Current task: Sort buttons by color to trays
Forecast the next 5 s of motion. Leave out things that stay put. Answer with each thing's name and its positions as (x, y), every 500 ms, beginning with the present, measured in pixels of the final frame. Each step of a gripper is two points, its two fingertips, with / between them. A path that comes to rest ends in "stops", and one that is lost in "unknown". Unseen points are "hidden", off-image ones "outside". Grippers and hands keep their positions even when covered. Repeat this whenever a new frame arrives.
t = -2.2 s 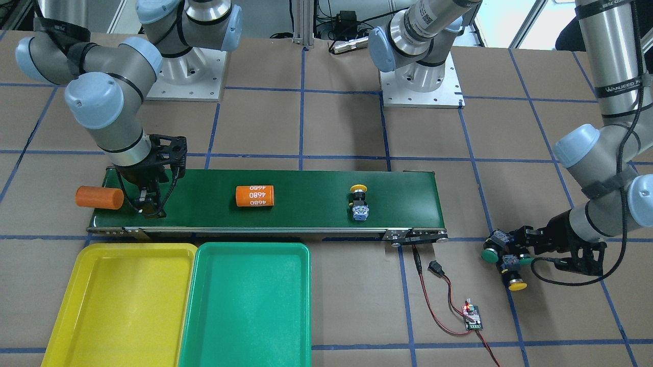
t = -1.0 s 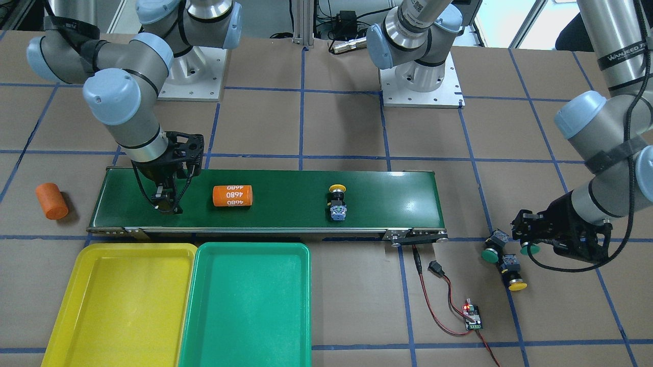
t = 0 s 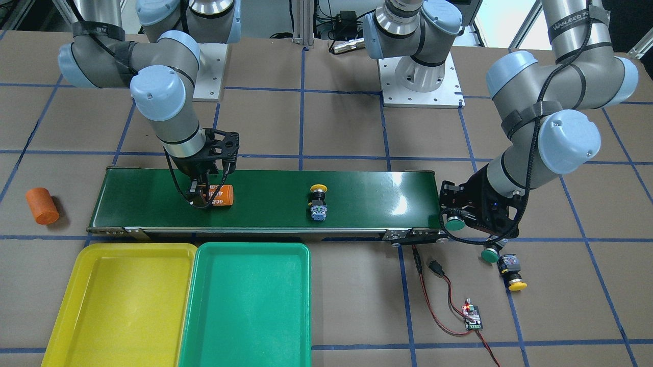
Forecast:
orange cylinder marked 4680: (214, 195) (205, 195) (196, 195) (188, 195) (178, 194) (168, 194) (159, 194) (152, 194) (142, 194) (130, 194) (122, 194)
yellow push button: (318, 202) (309, 202) (300, 202) (292, 202) (283, 202) (274, 202) (266, 202) (259, 202) (250, 202) (240, 202) (235, 202)
green push button: (453, 214) (432, 210) (420, 207) (420, 207) (412, 206) (403, 205) (395, 205) (389, 205) (381, 205) (370, 205) (363, 205)
yellow push button: (512, 272) (512, 272) (512, 272) (512, 272) (512, 272) (512, 272) (512, 272) (512, 272) (514, 271) (511, 263) (485, 241)
robot's left gripper: (458, 216)/(442, 211) (434, 207)/(418, 202) (427, 211)/(411, 205) (435, 208)/(410, 200) (462, 213)/(424, 202) (529, 237)/(488, 227) (546, 266)/(505, 259) (543, 276)/(504, 271) (535, 279)/(501, 275) (526, 274)/(509, 271) (522, 244)/(504, 240)
robot's right gripper: (215, 174)/(209, 205) (217, 180)/(211, 212) (194, 185)/(188, 217) (186, 183)/(181, 216) (190, 181)/(184, 214) (171, 179)/(165, 212) (176, 179)/(169, 212) (164, 177)/(159, 210) (170, 177)/(165, 210) (182, 179)/(169, 212) (198, 183)/(173, 211)

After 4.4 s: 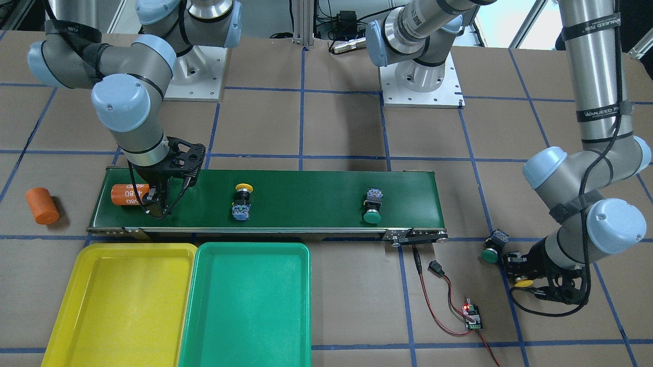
plain orange cylinder: (42, 206) (42, 206) (42, 206) (42, 206) (42, 206) (34, 207) (23, 210) hidden hidden hidden hidden
orange cylinder marked 4680: (132, 194) (124, 194) (117, 194) (109, 194) (99, 193) (83, 195) (62, 200) (68, 192) (74, 185) (78, 180) (78, 180)
yellow push button: (242, 202) (237, 202) (231, 203) (226, 203) (220, 204) (216, 204) (212, 204) (204, 203) (196, 202) (188, 203) (177, 215)
green push button: (372, 205) (365, 205) (357, 205) (349, 205) (341, 205) (333, 205) (327, 205) (318, 205) (309, 205) (300, 205) (293, 205)
yellow push button: (518, 269) (491, 246) (465, 224) (443, 207) (435, 207) (428, 207) (422, 206) (414, 206) (405, 205) (396, 205) (389, 205)
robot's left gripper: (525, 277)/(508, 274) (529, 254)/(510, 251) (485, 220)/(468, 216) (447, 211)/(430, 206) (439, 211)/(422, 206) (438, 212)/(413, 204) (469, 210)/(430, 198) (520, 220)/(480, 210) (531, 237)/(494, 224) (515, 242)/(481, 227) (505, 247)/(480, 236)
robot's right gripper: (179, 179)/(168, 211) (193, 182)/(171, 212) (213, 184)/(182, 207) (229, 184)/(195, 203) (236, 187)/(201, 205) (231, 186)/(202, 211) (222, 184)/(200, 214) (204, 181)/(195, 214) (200, 182)/(199, 215) (196, 186)/(198, 211) (191, 193)/(192, 207)

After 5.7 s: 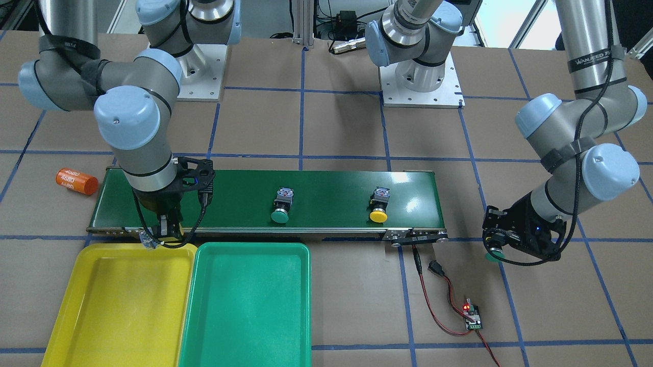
yellow push button: (160, 232) (157, 260) (155, 288) (154, 294) stops
green push button: (282, 205) (275, 205) (268, 205) (258, 205) (248, 205) (238, 205) (229, 205) (220, 205) (217, 206) (215, 218) (212, 263)
yellow push button: (380, 205) (373, 205) (366, 205) (356, 205) (346, 205) (336, 205) (327, 205) (319, 205) (313, 205) (306, 205) (295, 205)
green push button: (496, 246) (473, 227) (451, 209) (438, 207) (426, 208) (414, 209) (406, 209) (399, 208) (392, 208) (385, 208) (374, 208)
robot's left gripper: (497, 236)/(482, 231) (474, 213)/(458, 210) (443, 198)/(428, 197) (436, 201)/(421, 200) (441, 196)/(411, 192) (469, 186)/(429, 183) (485, 155)/(438, 153) (465, 138)/(416, 135) (474, 141)/(426, 140) stops
robot's right gripper: (174, 234)/(172, 250) (155, 260)/(150, 282) (159, 231)/(141, 271) (171, 206)/(140, 239) (196, 185)/(163, 208) (218, 181)/(183, 196) (232, 187)/(196, 198) (243, 194)/(208, 204) (227, 201)/(210, 205) (223, 224)/(205, 229) (223, 257)/(203, 263)

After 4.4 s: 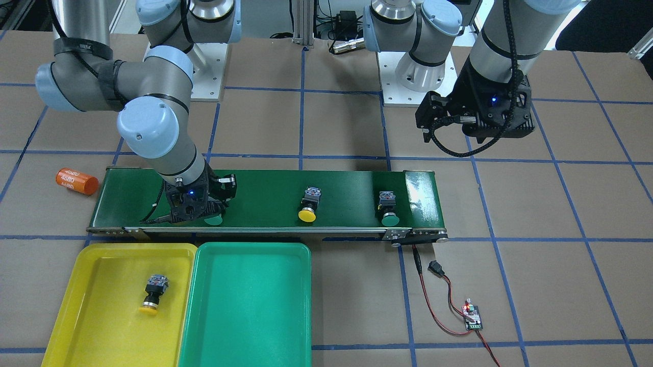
green push button: (215, 207) (212, 252) (231, 271) (253, 275) stops
yellow push button: (309, 205) (298, 205) (288, 205) (279, 205) (270, 205) (261, 205) (252, 205) (244, 204) (235, 204) (226, 204) (218, 204)
green push button: (388, 208) (377, 208) (367, 208) (358, 208) (349, 208) (341, 208) (332, 208) (323, 208) (314, 208) (305, 208) (296, 208)
robot's right gripper: (224, 216)/(206, 220) (222, 250)/(202, 256) (228, 260)/(200, 269) (230, 245)/(187, 258) (212, 219)/(168, 231) (192, 206)/(149, 213) (187, 195)/(146, 200) (196, 188)/(156, 189) (219, 187)/(180, 184) (233, 191)/(196, 186) (234, 195)/(198, 190)

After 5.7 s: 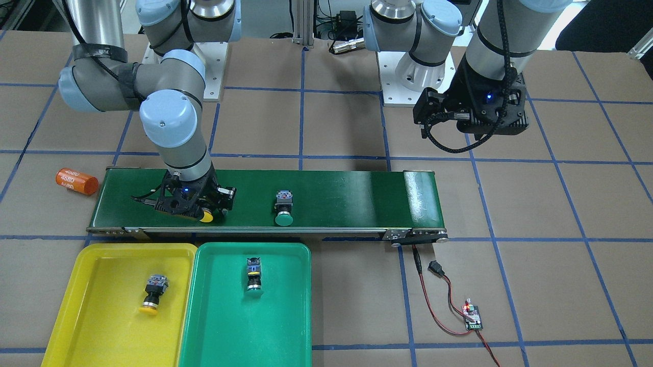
yellow push button: (209, 205) (174, 232) (139, 259) (124, 273) (126, 277) (128, 282) stops
green push button: (284, 208) (274, 208) (264, 208) (254, 208) (245, 208) (236, 208) (229, 208) (220, 208) (211, 208) (201, 208) (195, 208)
robot's right gripper: (221, 212)/(200, 208) (203, 226)/(187, 222) (156, 266)/(138, 263) (132, 281)/(108, 279) (137, 274)/(93, 268) (152, 240)/(109, 235) (179, 222)/(137, 220) (195, 211)/(154, 211) (202, 197)/(163, 198) (207, 193)/(168, 195) (209, 194)/(171, 195)

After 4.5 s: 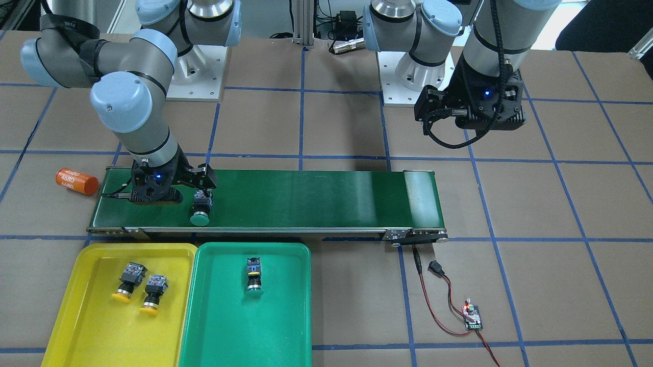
green push button: (201, 208) (195, 208) (189, 209) (184, 216) (181, 242) (187, 267) (208, 290) (220, 303) stops
robot's right gripper: (207, 193)/(169, 195) (209, 194)/(171, 195) (208, 201)/(172, 202) (198, 205)/(182, 205) (196, 216)/(179, 216) (209, 268)/(191, 269) (230, 280)/(204, 283) (229, 262)/(185, 267) (210, 215)/(161, 218) (200, 160)/(148, 163) (199, 147)/(147, 149)

